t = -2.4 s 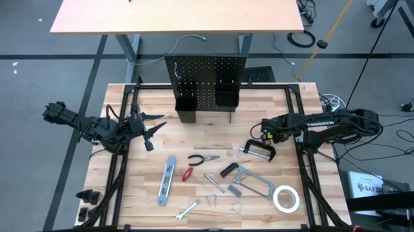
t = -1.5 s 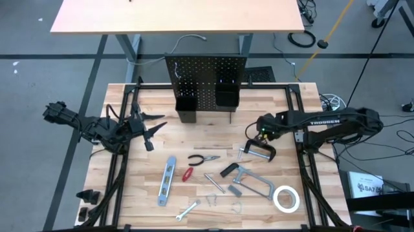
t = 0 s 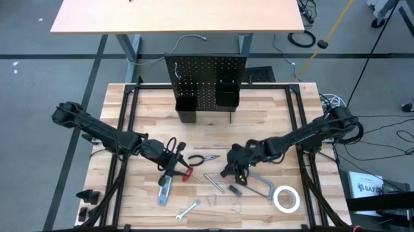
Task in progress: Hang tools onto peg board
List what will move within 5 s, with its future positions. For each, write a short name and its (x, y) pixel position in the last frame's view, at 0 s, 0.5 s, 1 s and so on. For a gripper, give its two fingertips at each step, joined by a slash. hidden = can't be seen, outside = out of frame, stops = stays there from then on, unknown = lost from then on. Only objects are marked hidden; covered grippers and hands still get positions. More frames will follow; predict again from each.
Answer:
metal pegboard hook: (217, 180) (217, 180) (217, 180) (217, 180) (217, 180) (216, 178) (214, 174) (212, 169) (211, 167) (209, 165) (205, 155)
robot's left gripper: (192, 170)/(189, 176) (193, 170)/(190, 175) (193, 170)/(190, 175) (192, 170)/(189, 175) (193, 169)/(190, 175) (192, 169)/(190, 175) (194, 170)/(191, 175) (206, 164)/(204, 169) (207, 162)/(205, 168) (207, 163)/(205, 168) (207, 162)/(207, 163)
robot's right gripper: (225, 174)/(225, 169) (223, 189)/(222, 184) (221, 186)/(220, 181) (223, 183)/(222, 178) (226, 181)/(227, 180) (226, 180)/(226, 180) (222, 172)/(222, 172) (218, 169)/(218, 169) (216, 169)/(216, 169) (214, 166)/(214, 166) (216, 169)/(216, 169)

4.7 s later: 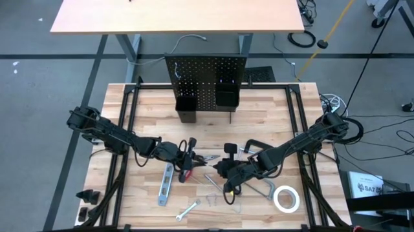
metal pegboard hook: (208, 165) (203, 149) (199, 132) (191, 128) (195, 150) (194, 163) (203, 147) (207, 144) (209, 144) stops
robot's left gripper: (207, 164)/(206, 165) (207, 159)/(207, 159) (195, 128)/(195, 128) (186, 99)/(186, 99) (191, 150)/(191, 150) (190, 166)/(190, 166) (198, 145)/(198, 145) (206, 143)/(206, 143) (208, 142)/(208, 142) stops
robot's right gripper: (214, 166)/(214, 166) (222, 167)/(222, 164) (242, 152)/(243, 148) (242, 150)/(243, 146) (229, 152)/(229, 149) (217, 157)/(216, 151) (213, 150)/(213, 142) (215, 144)/(215, 138) (219, 146)/(216, 139) (218, 143)/(216, 140) (217, 139)/(217, 139)

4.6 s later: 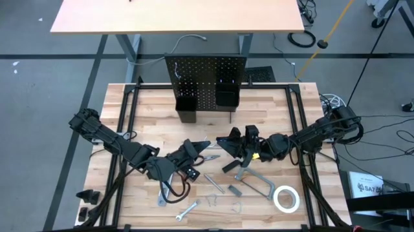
metal pegboard hook: (212, 143) (212, 145) (212, 147) (212, 148) (213, 152) (213, 154) (213, 153) (214, 152) (194, 124) (177, 94) (187, 84)
robot's left gripper: (210, 142)/(210, 142) (211, 140)/(211, 140) (208, 142)/(208, 146) (194, 147)/(195, 156) (206, 146)/(207, 154) (210, 149)/(210, 157) (210, 151)/(210, 153) (210, 151)/(210, 151) (201, 137)/(201, 137) (167, 95)/(167, 95) (185, 89)/(185, 89)
robot's right gripper: (217, 142)/(216, 139) (217, 139)/(217, 139) (215, 144)/(215, 144) (216, 145)/(216, 145) (217, 153)/(217, 153) (217, 154)/(217, 154) (217, 153)/(217, 153) (217, 151)/(218, 149) (232, 139)/(237, 130) (244, 124)/(252, 116) (254, 112)/(264, 106)

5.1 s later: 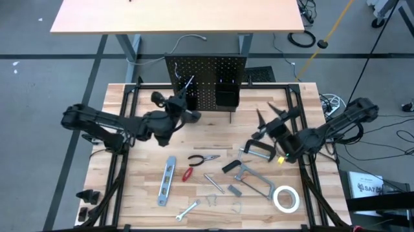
metal pegboard hook: (189, 82) (186, 75) (173, 70) (188, 70) (192, 69) (192, 70) (190, 70) (191, 68) (193, 74) (192, 76) (188, 75)
robot's left gripper: (186, 88)/(186, 88) (182, 81)/(182, 81) (171, 77)/(171, 77) (189, 78)/(189, 78) (187, 73)/(187, 73) (187, 76)/(187, 76) (186, 76)/(186, 76) (186, 73)/(186, 73) (188, 76)/(188, 76) (183, 66)/(183, 66) (185, 78)/(185, 78)
robot's right gripper: (258, 109)/(267, 103) (271, 100)/(281, 95) (271, 100)/(281, 94) (272, 98)/(281, 93) stops

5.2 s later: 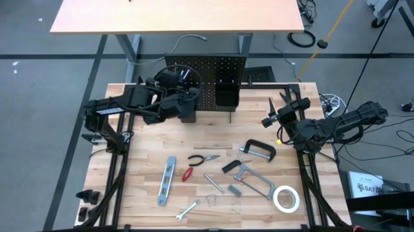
metal pegboard hook: (186, 74) (190, 73) (192, 74) stops
robot's left gripper: (182, 76)/(182, 76) (187, 78)/(187, 78) (189, 80)/(189, 80) (189, 78)/(189, 78) (189, 76)/(189, 76) (190, 77)/(190, 77) (189, 75)/(189, 75) (191, 73)/(191, 73) (192, 74)/(192, 74) (192, 77)/(194, 77) (190, 78)/(195, 79)
robot's right gripper: (270, 98)/(279, 93) (268, 95)/(278, 89) (276, 90)/(285, 84) (283, 87)/(291, 83) stops

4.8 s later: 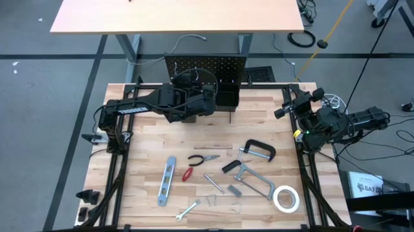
robot's left gripper: (190, 78)/(195, 78) (185, 78)/(191, 79) (180, 88)/(185, 91) (189, 97)/(194, 100) (177, 109)/(181, 111) (169, 103)/(172, 105) (184, 103)/(187, 104) (189, 93)/(192, 94) (188, 90)/(195, 94) (189, 89)/(198, 92) (175, 90)/(184, 94)

